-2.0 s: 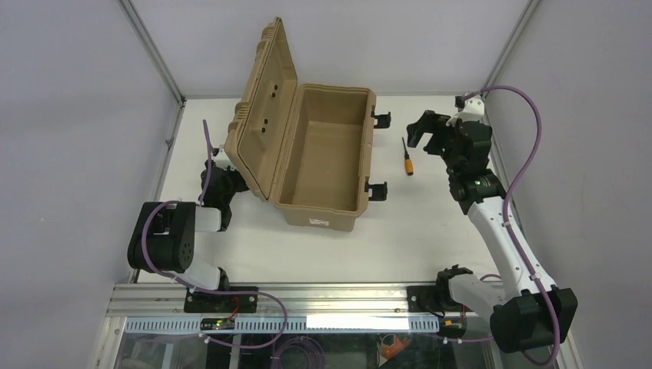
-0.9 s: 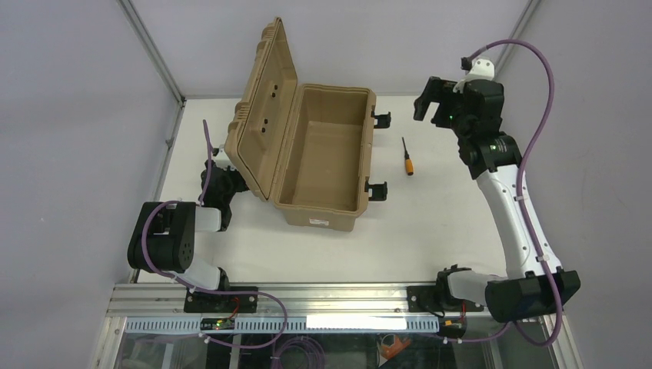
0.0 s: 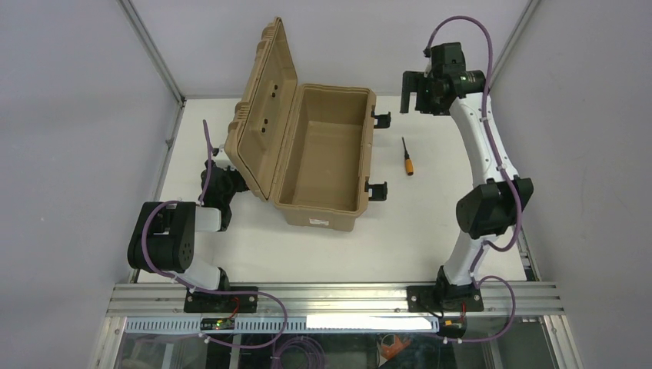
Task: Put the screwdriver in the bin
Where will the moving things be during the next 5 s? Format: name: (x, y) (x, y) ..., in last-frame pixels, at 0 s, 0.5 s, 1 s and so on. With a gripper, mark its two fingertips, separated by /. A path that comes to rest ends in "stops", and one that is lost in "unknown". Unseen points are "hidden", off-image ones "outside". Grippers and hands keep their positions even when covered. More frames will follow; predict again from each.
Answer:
orange-handled screwdriver: (407, 158) (407, 158) (407, 158) (407, 158) (407, 157) (408, 157) (411, 153) (415, 140) (415, 127) (408, 114) (382, 107)
right gripper: (403, 112)/(426, 113) (400, 135)/(428, 136) (397, 155)/(423, 155) (398, 163)/(419, 163) (402, 166)/(415, 165) (404, 166)/(415, 165) (407, 162)/(417, 162) (411, 150)/(421, 150) (410, 139)/(420, 139) (401, 128)/(412, 128) (377, 122)/(388, 124)

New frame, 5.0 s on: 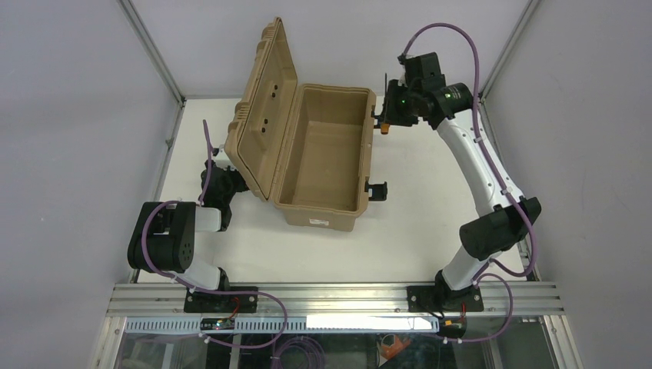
orange-handled screwdriver: (385, 106) (356, 114) (337, 128) (333, 148) (331, 159) stops
right gripper: (380, 121)/(391, 123) (350, 129)/(361, 130) (331, 140)/(342, 141) (326, 158)/(337, 158) (324, 167)/(337, 167) (325, 169)/(338, 169) (321, 168)/(341, 170) (316, 160)/(345, 164) (313, 133)/(343, 137) (331, 113)/(358, 116) (370, 102)/(394, 105)

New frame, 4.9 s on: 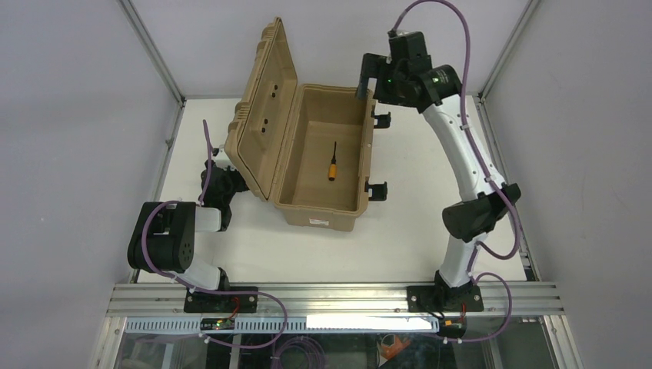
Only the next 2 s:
right gripper: (361, 98)/(385, 101) (403, 114)/(423, 118) (406, 137)/(424, 142) (407, 157)/(424, 163) (405, 165)/(422, 171)

